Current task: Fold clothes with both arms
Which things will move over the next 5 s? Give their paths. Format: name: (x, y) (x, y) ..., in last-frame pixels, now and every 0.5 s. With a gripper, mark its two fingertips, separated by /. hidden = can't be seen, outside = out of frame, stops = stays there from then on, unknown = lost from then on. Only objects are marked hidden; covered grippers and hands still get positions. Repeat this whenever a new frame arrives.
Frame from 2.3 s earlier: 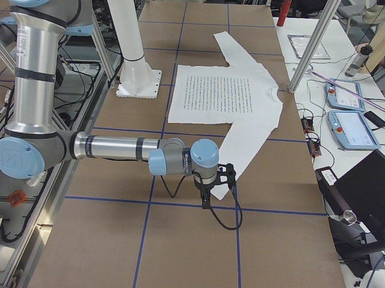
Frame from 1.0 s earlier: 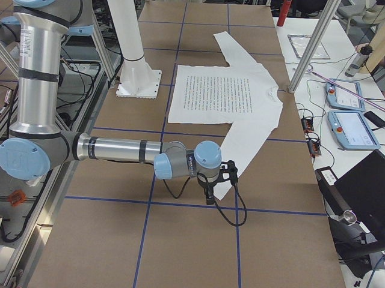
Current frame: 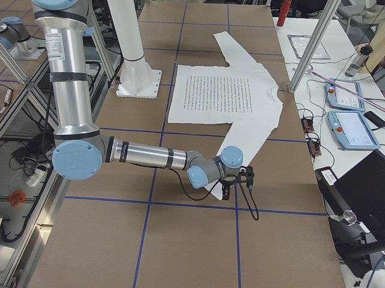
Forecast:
white long-sleeved printed shirt: (233, 105) (233, 105) (233, 105) (233, 105) (233, 104) (233, 103) (232, 98) (230, 93) stops
robot's right gripper: (225, 179)/(225, 196) (222, 184)/(221, 200) (220, 188)/(218, 202) (219, 193)/(218, 199) (221, 191)/(221, 191) (229, 164)/(229, 164) (237, 112)/(237, 112) (231, 70)/(231, 70) (226, 60)/(226, 60) (229, 60)/(229, 60) (232, 57)/(231, 60)

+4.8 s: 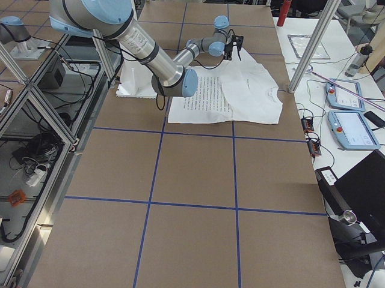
robot's left gripper: outside outside outside/(215, 1) (222, 15)/(219, 18) (224, 24)/(223, 29) (226, 29)/(225, 33) (226, 31)/(225, 34) (226, 31)/(225, 35) (225, 33)/(225, 34) (226, 33)/(226, 33) (227, 38)/(227, 38)
robot's right gripper: (231, 59)/(230, 60) (234, 53)/(232, 60) (233, 51)/(229, 59) (227, 66)/(223, 76) (224, 84)/(220, 95) (223, 86)/(219, 97) (223, 85)/(219, 97) (223, 84)/(219, 96) (223, 83)/(219, 95) (223, 83)/(218, 95) (224, 88)/(219, 100)

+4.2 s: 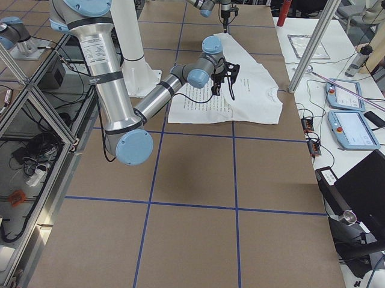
robot's left gripper: (225, 33)/(225, 33) (227, 34)/(227, 34) (225, 49)/(225, 49) (226, 71)/(226, 71) (218, 91)/(218, 91) (218, 99)/(218, 99) (222, 100)/(223, 100) (222, 101)/(222, 101) (217, 92)/(221, 93) (210, 59)/(211, 61) (208, 36)/(207, 37)
robot's right gripper: (223, 83)/(218, 95) (223, 84)/(219, 96) (223, 92)/(218, 107) (220, 107)/(217, 122) (219, 119)/(217, 135) (219, 122)/(217, 138) (219, 122)/(217, 138) (219, 122)/(217, 137) (218, 119)/(215, 135) (212, 113)/(207, 128) (199, 103)/(192, 116)

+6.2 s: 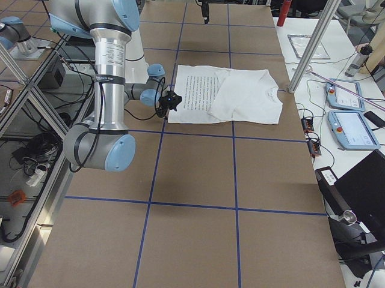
robot's left gripper: (208, 23)/(207, 24) (208, 22)/(207, 24) (208, 22)/(207, 24) (208, 22)/(207, 24) (208, 22)/(207, 24) (208, 22)/(207, 24) (208, 22)/(207, 24) (208, 22)/(206, 24) (206, 26)/(206, 28) (189, 45)/(191, 48) (184, 58)/(186, 63)
robot's right gripper: (176, 111)/(167, 119) (172, 115)/(164, 122) (171, 117)/(163, 124) (169, 119)/(164, 123) (167, 118)/(167, 118) (169, 117)/(168, 119) (173, 116)/(166, 121) (173, 119)/(167, 123) (170, 119)/(170, 119) (171, 116)/(170, 117) (172, 116)/(172, 117)

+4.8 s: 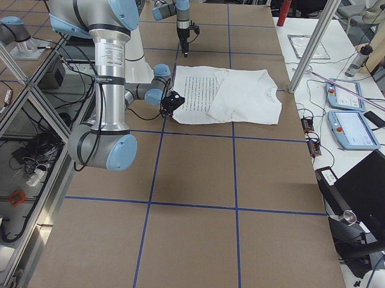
white long-sleeved printed shirt: (225, 97) (225, 97) (225, 97) (225, 97) (225, 97) (225, 97) (222, 94) (218, 92) (218, 90) (227, 92) (232, 93)
robot's left gripper: (184, 54)/(186, 58) (184, 61)/(186, 65) (179, 63)/(182, 68) (175, 65)/(177, 70) (176, 66)/(178, 69) (178, 67)/(178, 67) (177, 61)/(177, 61) (169, 54)/(169, 54) (176, 51)/(176, 51) (201, 45)/(201, 45) (224, 52)/(224, 52)
robot's right gripper: (172, 116)/(171, 116) (172, 116)/(172, 117) (172, 116)/(172, 117) (172, 116)/(172, 117) (172, 116)/(172, 117) (173, 116)/(172, 117) (172, 114)/(172, 114) (164, 105)/(163, 106) (169, 99)/(169, 99) (198, 95)/(198, 96) (230, 103)/(229, 103)

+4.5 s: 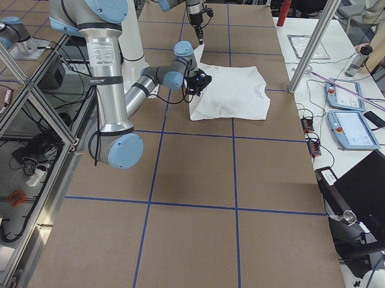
white long-sleeved printed shirt: (227, 92) (233, 93) (236, 92) (238, 91) (239, 91) (240, 92) stops
robot's left gripper: (201, 45)/(201, 45) (225, 53)/(225, 53) (241, 54)/(241, 54) (250, 56)/(250, 56) (252, 58)/(252, 58) (253, 59)/(253, 59) (252, 59)/(252, 59) (251, 57)/(252, 58) (249, 52)/(251, 54) stops
robot's right gripper: (199, 95)/(198, 96) (230, 103)/(230, 103) (246, 107)/(246, 108) (253, 111)/(252, 112) (255, 113)/(255, 114) (257, 114)/(257, 115) (258, 115)/(258, 116) (262, 109)/(256, 116) (244, 105)/(237, 113) (223, 109)/(214, 116) (219, 112)/(211, 119)

